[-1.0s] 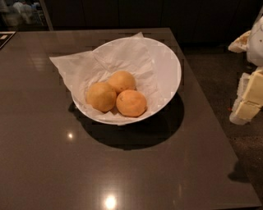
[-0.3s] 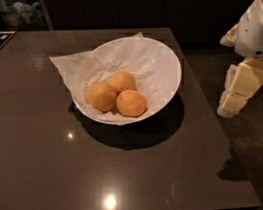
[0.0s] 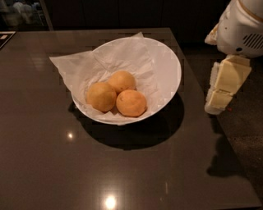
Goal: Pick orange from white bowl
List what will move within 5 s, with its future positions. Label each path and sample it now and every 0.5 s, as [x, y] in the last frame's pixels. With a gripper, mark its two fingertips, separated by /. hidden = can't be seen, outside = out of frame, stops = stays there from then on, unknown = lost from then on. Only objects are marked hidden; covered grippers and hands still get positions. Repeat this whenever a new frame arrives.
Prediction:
robot gripper: [212, 111]/[207, 41] [208, 110]/[204, 40] [184, 111]/[182, 43] [167, 113]/[167, 48] [163, 114]/[163, 50] [150, 115]/[152, 56] [142, 114]/[144, 62] [139, 113]/[140, 65] [136, 111]/[136, 69] [134, 110]/[134, 72] [134, 111]/[134, 75]

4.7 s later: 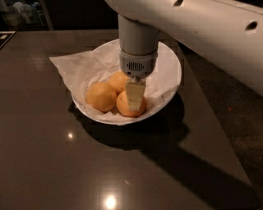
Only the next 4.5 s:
orange: [131, 103] [131, 103] [131, 103] [131, 103] [131, 103] [131, 102] [131, 97] [132, 93] [135, 90] [137, 88]
robot gripper: [134, 109]/[134, 73] [133, 112]/[134, 76] [133, 115]/[134, 80] [132, 116]/[134, 84] [132, 116]/[133, 88] [133, 115]/[134, 88] [134, 111]/[135, 84] [136, 108]/[138, 77] [142, 107]/[141, 71] [148, 108]/[143, 66]

